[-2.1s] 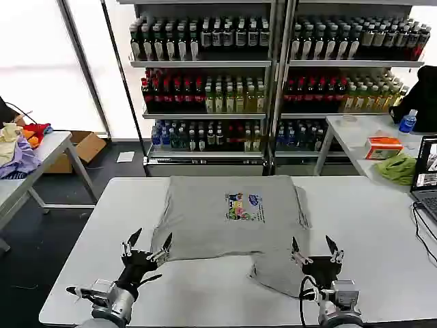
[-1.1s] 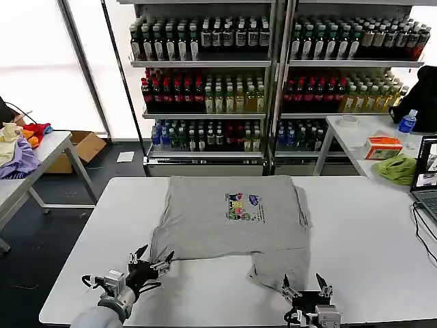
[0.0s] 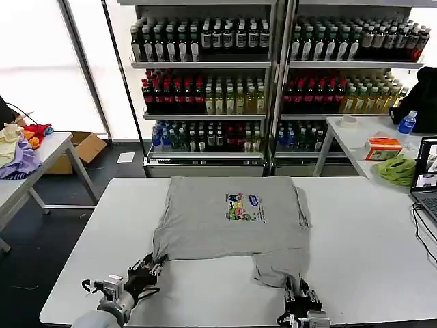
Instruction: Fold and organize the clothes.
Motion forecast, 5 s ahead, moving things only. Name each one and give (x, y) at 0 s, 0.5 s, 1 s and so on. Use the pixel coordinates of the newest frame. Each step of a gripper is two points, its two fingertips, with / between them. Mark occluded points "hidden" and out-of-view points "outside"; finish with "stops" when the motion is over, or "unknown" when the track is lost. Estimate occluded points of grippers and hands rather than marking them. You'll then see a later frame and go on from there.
grey printed shirt: (236, 223) (236, 222) (235, 218) (234, 211) (234, 202) stops
robot's left gripper: (161, 257)/(161, 257) (164, 258)/(164, 258) (163, 238)/(163, 238) (164, 217)/(164, 217) (171, 200)/(171, 200) (172, 196)/(172, 196) (159, 199)/(178, 198) (151, 201)/(171, 200) (155, 208)/(175, 208) (157, 213)/(177, 213) (156, 213)/(176, 214)
robot's right gripper: (294, 285)/(294, 285) (294, 277)/(294, 277) (297, 241)/(297, 241) (295, 213)/(295, 213) (293, 187)/(293, 187) (284, 179)/(284, 179) (268, 189)/(289, 187) (277, 187)/(298, 190) (292, 202)/(315, 204) (298, 209)/(321, 211) (298, 212)/(321, 215)

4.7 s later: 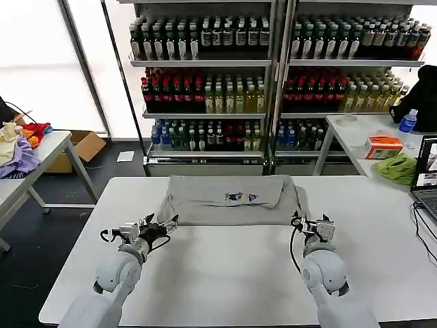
grey printed shirt: (234, 201) (234, 201) (234, 201) (234, 203) (233, 206) (232, 219) (232, 233) (231, 238) stops
robot's left gripper: (157, 213)/(177, 213) (158, 215)/(178, 216) (169, 221)/(169, 221) (169, 227)/(169, 227) (164, 229)/(164, 229) (157, 238)/(157, 238) (135, 258)/(158, 260) (132, 265)/(156, 266) (126, 256)/(152, 258) (128, 241)/(153, 242) (133, 240)/(158, 241)
robot's right gripper: (298, 210)/(321, 213) (303, 214)/(317, 216) (306, 224)/(306, 224) (305, 228)/(305, 228) (307, 227)/(307, 227) (310, 244)/(310, 244) (314, 263)/(314, 263) (305, 270)/(334, 273) (322, 265)/(352, 269) (321, 250)/(350, 254) (313, 241)/(341, 244)

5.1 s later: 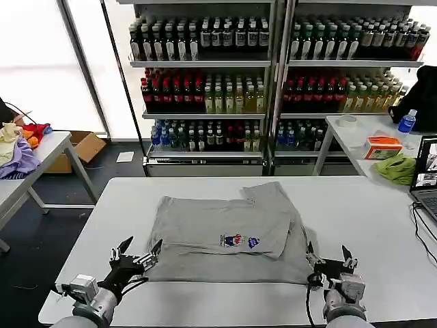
robot's left gripper: (135, 237)/(159, 239) (151, 218)/(173, 221) (163, 199)/(183, 203) (165, 189)/(184, 192) (161, 189)/(179, 192) (156, 192)/(174, 194) (165, 199)/(165, 199) (168, 203)/(168, 203) (170, 202)/(170, 202) (168, 193)/(168, 193) (164, 194)/(164, 194)
robot's right gripper: (311, 238)/(339, 241) (299, 211)/(324, 212) (285, 184)/(308, 183) (273, 172)/(293, 170) (273, 174)/(292, 173) (267, 180)/(285, 179) (276, 187)/(276, 187) (277, 194)/(277, 194) (277, 196)/(277, 196) (283, 184)/(283, 184) (289, 176)/(289, 176)

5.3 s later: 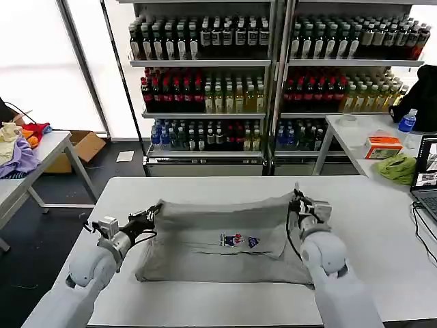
grey printed shirt: (229, 243) (229, 255) (230, 256) (231, 257) (231, 257) (231, 257) (226, 257) (218, 256) (156, 250) (135, 247) (153, 248)
robot's left gripper: (161, 202)/(161, 202) (160, 226)/(160, 226) (151, 233)/(170, 238) (148, 230)/(168, 235) (141, 231)/(162, 233) (152, 241)/(167, 241) (159, 243)/(159, 243) (148, 241)/(148, 241) (61, 217)/(61, 217) (80, 216)/(80, 216) (151, 232)/(151, 232)
robot's right gripper: (297, 191)/(297, 191) (305, 232)/(305, 232) (295, 251)/(314, 252) (298, 257)/(323, 259) (310, 227)/(338, 230) (315, 222)/(344, 224) (319, 216)/(349, 219) (318, 210)/(348, 213) (317, 208)/(346, 211) (322, 212)/(352, 216) (330, 222)/(361, 227)

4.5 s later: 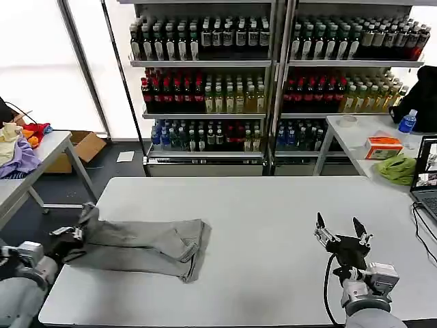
grey printed shirt: (135, 247) (153, 248) (162, 248) (163, 249) (165, 249) (165, 249) (165, 249) (166, 249) (166, 249) (166, 249) (133, 243)
robot's left gripper: (80, 216)/(80, 216) (151, 232)/(151, 232) (184, 232)/(184, 232) (188, 231)/(209, 238) (201, 229)/(222, 235) (138, 217)/(160, 219) (118, 231)/(139, 232) (121, 238)/(142, 239) (136, 244)/(136, 244) (140, 244)/(140, 244) (111, 235)/(111, 235)
robot's right gripper: (322, 212)/(352, 216) (330, 222)/(361, 227) (329, 229)/(361, 234) (329, 231)/(361, 236) (324, 230)/(355, 234) (317, 225)/(346, 228) (316, 225)/(346, 228) (316, 226)/(346, 230) (316, 227)/(346, 230) (317, 227)/(347, 230) (315, 224)/(345, 227)

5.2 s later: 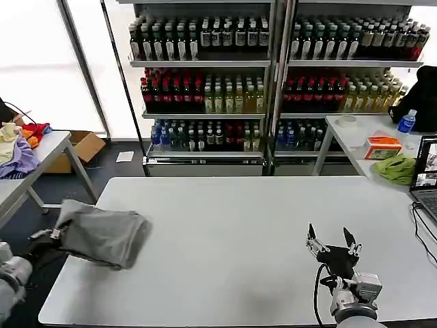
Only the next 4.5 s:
grey printed shirt: (100, 234) (130, 241) (160, 247) (191, 253) (208, 248) (218, 251) (218, 251) (218, 251) (230, 249) (245, 246)
robot's left gripper: (78, 225)/(78, 225) (75, 208)/(75, 208) (172, 236)/(172, 236) (210, 247)/(225, 256) (225, 229)/(246, 237) (222, 213)/(243, 217) (176, 206)/(198, 209) (154, 208)/(176, 209) (148, 208)/(171, 209) (149, 209)/(172, 210)
robot's right gripper: (313, 223)/(342, 226) (318, 226)/(347, 229) (325, 232)/(354, 236) (324, 237)/(353, 241) (315, 240)/(343, 244) (299, 240)/(325, 243) (261, 232)/(283, 236) (251, 238)/(251, 238) (258, 234)/(258, 234) (270, 227)/(291, 229)

